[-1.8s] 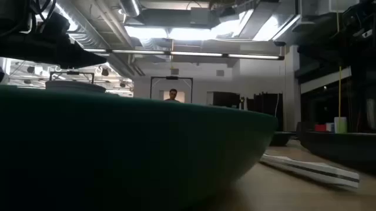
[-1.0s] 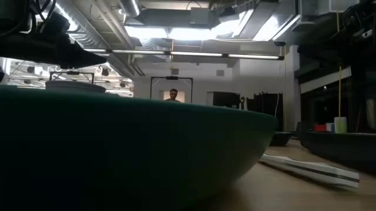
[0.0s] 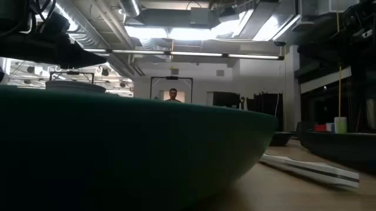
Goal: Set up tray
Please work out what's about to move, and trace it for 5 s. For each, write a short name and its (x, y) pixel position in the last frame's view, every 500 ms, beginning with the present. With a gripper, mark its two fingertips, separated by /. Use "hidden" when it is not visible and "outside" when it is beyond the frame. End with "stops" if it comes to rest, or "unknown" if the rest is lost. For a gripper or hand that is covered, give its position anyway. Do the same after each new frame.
robot's left gripper: (105, 61)/(105, 61) (105, 61)/(105, 61) (105, 61)/(105, 61) (105, 61)/(105, 61) (105, 61)/(105, 61) (105, 61)/(105, 61) (105, 61)/(105, 61) (105, 61)/(105, 61) (105, 49)/(105, 49) (103, 55)/(103, 55) (107, 50)/(107, 50)

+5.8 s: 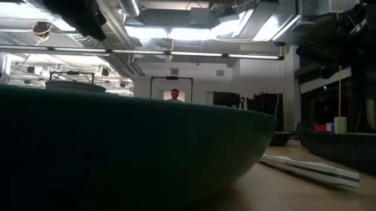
white mug: (78, 113) (78, 113) (78, 113) (78, 113) (78, 113) (77, 112) (75, 110) (75, 95) (93, 62) (121, 73) (141, 82)
robot's left gripper: (101, 39)/(101, 39) (82, 30)/(82, 30) (83, 34)/(81, 31) (69, 55)/(58, 49) (68, 86)/(54, 86) (63, 91)/(51, 91) (60, 95)/(57, 96) (63, 75)/(63, 75) (82, 44)/(82, 44) (112, 60)/(112, 60) (141, 73)/(141, 73)

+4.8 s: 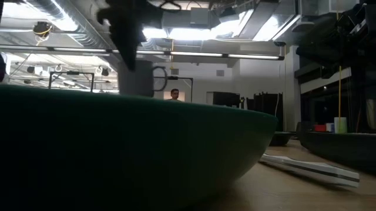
white mug: (138, 79) (145, 87) (145, 100) (147, 104) (149, 107) hidden hidden hidden hidden hidden hidden
robot's left gripper: (132, 69)/(132, 69) (141, 77)/(141, 77) (141, 92)/(141, 92) (143, 94)/(143, 94) (146, 99)/(146, 99) (147, 103)/(147, 103) (148, 103)/(148, 103) (148, 109)/(148, 109) (148, 109)/(148, 109) (149, 108)/(148, 108) (153, 89)/(152, 89)

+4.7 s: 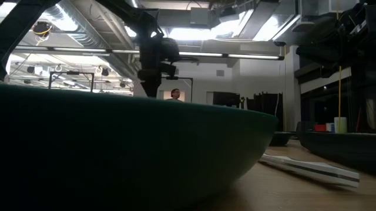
robot's left gripper: (154, 102)/(153, 102) (151, 83)/(150, 82) (159, 68)/(159, 68) (162, 64)/(162, 64) (160, 55)/(160, 55) (154, 58)/(154, 58) (150, 54)/(149, 54) (109, 28)/(109, 28) outside outside outside

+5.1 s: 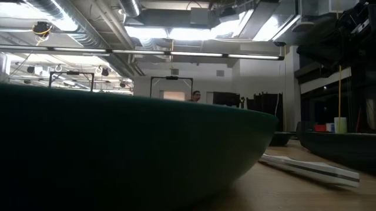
green plate: (115, 149) (115, 149) (115, 149) (115, 149) (114, 149) (112, 149) (106, 149) (103, 145) (103, 130) (116, 93) (128, 55)

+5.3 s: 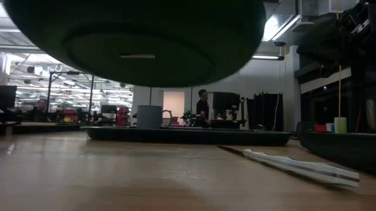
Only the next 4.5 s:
green plate: (135, 32) (144, 46) (153, 59) (159, 87) (164, 118) (162, 118) (161, 119) (159, 123) (157, 127) (157, 127)
robot's left gripper: outside outside (126, 31)/(125, 31) (128, 85)/(128, 85) (141, 111)/(141, 111) (139, 113)/(138, 113) (141, 114)/(141, 114) (142, 114)/(141, 114) (139, 113)/(135, 113) (121, 85)/(118, 84)

